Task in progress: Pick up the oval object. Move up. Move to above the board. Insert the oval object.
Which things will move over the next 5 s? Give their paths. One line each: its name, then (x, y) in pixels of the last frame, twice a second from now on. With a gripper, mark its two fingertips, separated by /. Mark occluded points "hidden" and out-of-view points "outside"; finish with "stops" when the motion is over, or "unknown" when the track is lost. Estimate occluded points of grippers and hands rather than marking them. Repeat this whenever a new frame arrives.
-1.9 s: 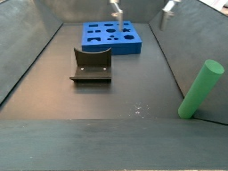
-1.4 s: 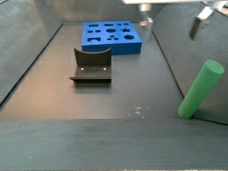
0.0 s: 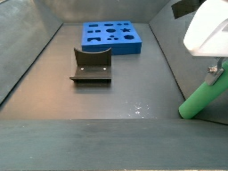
green oval peg: (209, 90) (208, 90) (207, 89) (209, 85) (213, 77) (217, 70) (221, 60) (226, 50) stops
gripper: (209, 82)/outside (209, 81)/(226, 81) (207, 80)/(223, 80) (206, 76)/(223, 77) (210, 66)/(227, 67) (215, 57)/outside (226, 39)/outside outside outside stops

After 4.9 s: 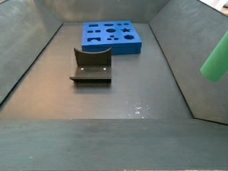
green oval peg: (227, 49) (227, 49) (227, 49) (227, 49) (222, 40) (218, 31) (200, 21) (173, 10) (151, 1) hidden hidden

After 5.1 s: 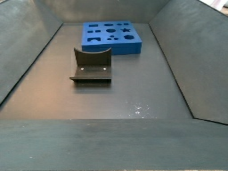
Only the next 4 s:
green oval peg: hidden hidden (111, 0) (109, 1) (108, 1) (108, 3) (108, 5) (108, 8) (109, 8)
gripper: outside outside outside outside outside outside outside outside/(108, 1) (109, 5)/(108, 9)

